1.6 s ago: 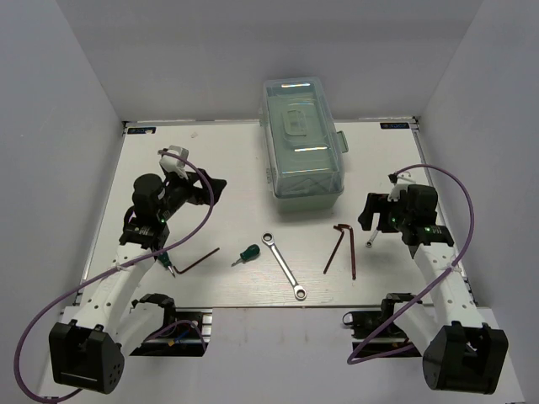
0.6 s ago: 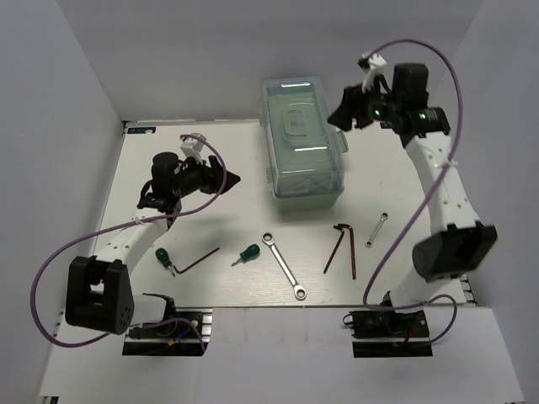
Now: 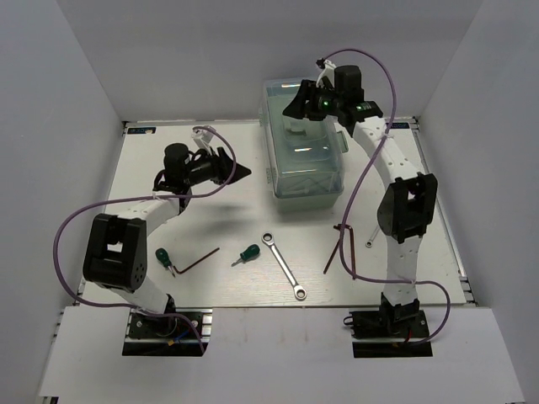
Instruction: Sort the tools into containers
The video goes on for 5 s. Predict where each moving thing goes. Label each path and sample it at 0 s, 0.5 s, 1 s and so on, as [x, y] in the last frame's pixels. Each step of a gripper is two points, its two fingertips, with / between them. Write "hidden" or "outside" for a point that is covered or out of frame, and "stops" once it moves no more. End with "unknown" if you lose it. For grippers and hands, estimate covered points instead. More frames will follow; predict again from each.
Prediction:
robot's left gripper: [242, 169]/[250, 171] [249, 160]/[258, 162] [251, 160]/[260, 163] [255, 155]/[263, 158] [263, 148]/[271, 152] [266, 148]/[275, 151] [267, 142]/[276, 145] [271, 123]/[281, 127] [278, 123]/[288, 126] [285, 117]/[298, 119] [289, 121]/[300, 121]
robot's right gripper: [283, 112]/[295, 113] [273, 112]/[287, 114] [270, 114]/[287, 115] [274, 112]/[291, 113] [275, 117]/[292, 118] [276, 115]/[289, 119] [280, 113]/[290, 118] [282, 113]/[289, 118] [283, 111]/[290, 117] [284, 111]/[290, 117] [294, 109]/[306, 113]

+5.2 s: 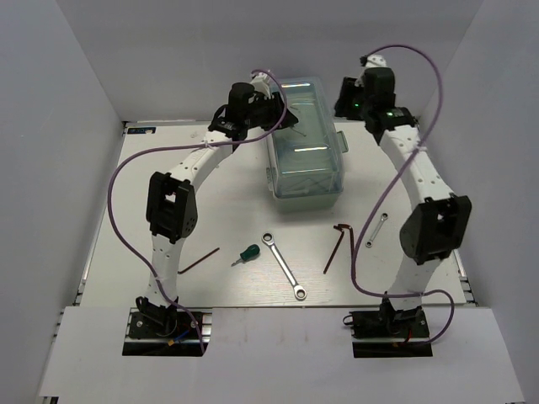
green toolbox with clear lid: [303, 143] [304, 143] [305, 142] [306, 142] [303, 139] [295, 135] [284, 139] [277, 147] [275, 151] stops
robot's left gripper: [290, 121]/[297, 121] [293, 120]/[297, 119] [293, 120]/[297, 119] [294, 120]/[298, 119] [290, 118]/[294, 117] [244, 103]/[247, 101] [209, 132]/[211, 132] [176, 152]/[195, 147] [161, 149]/[183, 143] [210, 181]/[211, 181] [236, 216]/[253, 223]
robot's right gripper: [337, 107]/[351, 108] [357, 156]/[367, 161] [347, 134]/[354, 140] [343, 141]/[346, 145] [343, 144]/[343, 144] [344, 144]/[344, 145] [344, 146]/[345, 147] [349, 148]/[349, 149] [345, 147]/[356, 157] [384, 187]/[384, 187] [380, 226]/[392, 228]

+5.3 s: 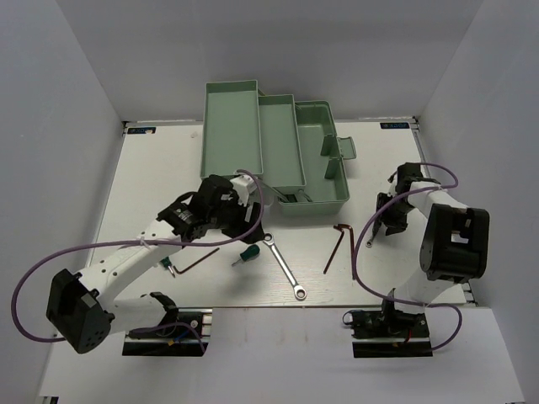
small silver wrench: [376, 230] [377, 231] [377, 228] [370, 207] [344, 163] [307, 179] stops
robot's left gripper: [245, 227]/[264, 235] [252, 250]/[273, 258] [261, 258]/[285, 268] [264, 263]/[289, 272] [271, 265]/[297, 271] [280, 263]/[300, 265] [283, 266]/[290, 266] [288, 271]/[293, 271] stops
robot's right gripper: [374, 231]/[386, 233] [379, 229]/[380, 229] [378, 227]/[378, 227] [374, 211]/[374, 211] [340, 155]/[340, 155] [314, 165]/[334, 165] [330, 175]/[350, 175] [347, 211]/[359, 209] [354, 224]/[366, 223] [354, 225]/[369, 223] [349, 229]/[363, 227]

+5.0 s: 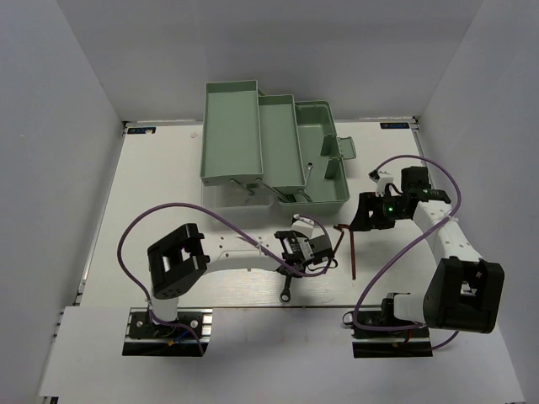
large silver wrench: [291, 267] [291, 270] [291, 269] [295, 268] [288, 267] [300, 259] [322, 214] [317, 165] [317, 174] [312, 180] [312, 180]
robot's left gripper: [288, 268]/[293, 269] [288, 270]/[292, 271] [285, 264]/[300, 267] [294, 263]/[298, 264] [286, 261]/[290, 263] [301, 253]/[305, 255] [325, 198]/[330, 199] [316, 163]/[320, 163] [311, 150]/[330, 151] [304, 170]/[310, 172] [257, 234]/[280, 245]
robot's right gripper: [350, 228]/[364, 227] [345, 231]/[358, 229] [346, 230]/[359, 229] [348, 229]/[361, 228] [348, 229]/[363, 228] [351, 228]/[365, 228] [364, 225]/[364, 225] [361, 230]/[367, 230] [350, 236]/[364, 236] [348, 245]/[361, 243] [355, 240]/[356, 240]

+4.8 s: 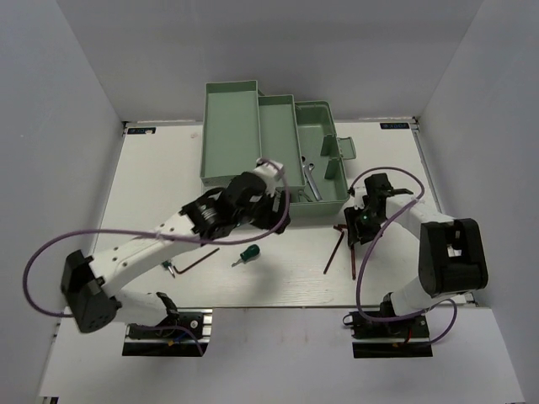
large brown hex key: [350, 249] [361, 251] [349, 192] [304, 145] [274, 152] [273, 158] [273, 158] [273, 158] hidden [273, 158] [273, 158]
thin brown hex key: [334, 249] [334, 251] [334, 251] [334, 251] hidden [334, 251] [333, 250] hidden hidden hidden [282, 157]
robot's left gripper: [265, 208]/[289, 219] [275, 250]/[297, 263] [298, 255]/[320, 268] [302, 258]/[325, 270] [306, 253]/[329, 264] [322, 251]/[338, 258] [334, 252]/[336, 252] [327, 248]/[327, 248] [321, 172]/[322, 172] [281, 142]/[292, 145] [268, 170]/[268, 170]
robot's right gripper: [349, 244]/[361, 242] [359, 244]/[360, 244] [358, 207]/[359, 207] [300, 128]/[301, 128] [270, 135]/[279, 138] [354, 132]/[357, 133] [374, 206]/[377, 207] [378, 213]/[380, 214] [380, 221]/[380, 221] [369, 224]/[380, 224] [369, 227]/[369, 227]

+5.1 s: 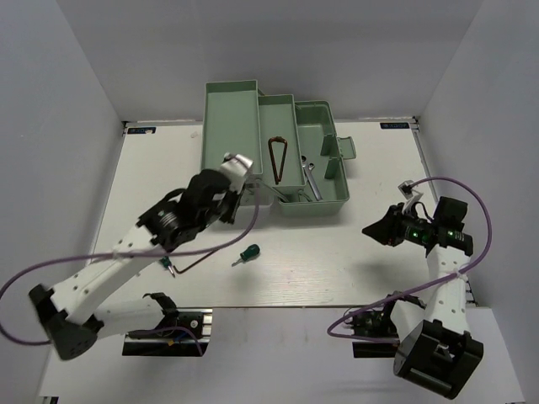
thin brown hex key: [196, 262] [196, 262] [196, 262] [196, 262] hidden hidden hidden hidden [202, 266] [210, 263] [217, 265]
robot's left gripper: [234, 199]/[240, 202] [214, 227]/[230, 242] [215, 237]/[227, 250] [192, 214]/[218, 217] [183, 262]/[201, 255] [186, 268]/[207, 261] [189, 256]/[210, 249] [193, 259]/[213, 253] [201, 264]/[214, 260] [212, 258]/[215, 258] [218, 261]/[218, 261]
robot's right gripper: [363, 229]/[366, 228] [356, 238]/[360, 234] [359, 236]/[363, 232] [362, 234]/[365, 230] [369, 225]/[372, 220] [371, 224]/[375, 218] [372, 223]/[376, 218] [374, 223]/[378, 218] [375, 222]/[379, 217] [376, 221]/[381, 217] [376, 222]/[383, 215]

